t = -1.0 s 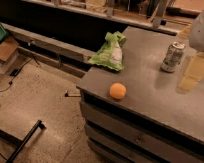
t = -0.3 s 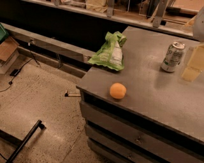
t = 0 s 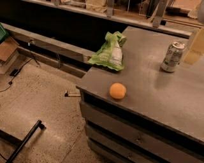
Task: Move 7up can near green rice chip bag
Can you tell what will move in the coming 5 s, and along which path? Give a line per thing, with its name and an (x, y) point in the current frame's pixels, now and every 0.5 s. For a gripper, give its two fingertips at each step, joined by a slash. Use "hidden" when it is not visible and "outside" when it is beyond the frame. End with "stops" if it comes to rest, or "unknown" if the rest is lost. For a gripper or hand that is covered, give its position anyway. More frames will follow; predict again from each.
silver and green 7up can: (173, 57) (173, 57) (173, 57) (173, 57) (173, 57) (173, 57) (173, 57) (172, 57) (172, 57) (167, 57) (159, 55)
robot gripper with yellow fingers: (185, 66)/(189, 15) (185, 51)/(196, 9) (186, 50)/(200, 23) (180, 56)/(191, 32) (174, 62)/(182, 40) (170, 66)/(176, 46) (169, 67)/(175, 46) (168, 63)/(172, 51) (167, 61)/(171, 53) (163, 62)/(166, 53) (156, 60)/(159, 51)

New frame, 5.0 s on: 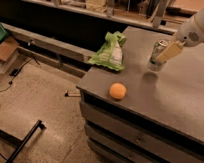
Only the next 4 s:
silver and green 7up can: (159, 55) (154, 57) (148, 58) (143, 59) (142, 58) stops
robot gripper with yellow fingers: (156, 60)/(159, 51) (150, 61)/(153, 53) (145, 63)/(148, 54) (141, 64)/(144, 55) (139, 64)/(142, 54) (139, 64)/(142, 50) (142, 65)/(144, 40) (155, 57)/(155, 28) (170, 52)/(166, 14)

